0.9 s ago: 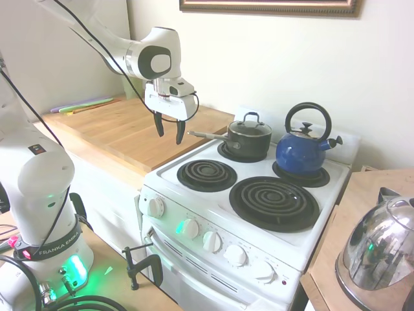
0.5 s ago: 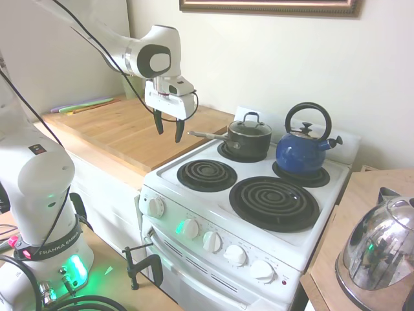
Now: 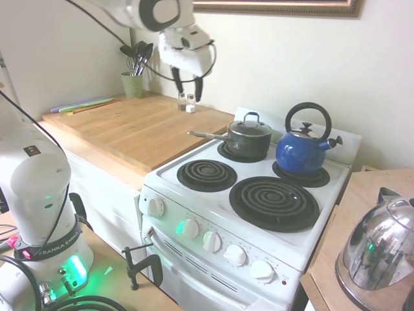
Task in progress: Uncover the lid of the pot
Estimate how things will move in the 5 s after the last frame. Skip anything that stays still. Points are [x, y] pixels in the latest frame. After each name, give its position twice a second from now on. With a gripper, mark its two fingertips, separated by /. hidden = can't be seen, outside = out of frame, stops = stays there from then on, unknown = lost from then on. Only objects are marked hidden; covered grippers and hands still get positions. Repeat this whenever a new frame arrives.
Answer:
glass pot lid: [250, 127] [250, 127] [250, 127] [250, 127] [250, 127] [247, 122] [241, 114] [229, 105] [184, 122] [164, 133] [164, 133]
robot gripper: [181, 93]/[197, 102] [205, 98]/[218, 108] [230, 104]/[239, 115] [243, 110]/[249, 119] [248, 117]/[252, 121] [246, 114]/[249, 117] [239, 105]/[242, 107] [226, 96]/[229, 98] [182, 113]/[185, 115] [163, 125]/[167, 127] [163, 125]/[167, 127]

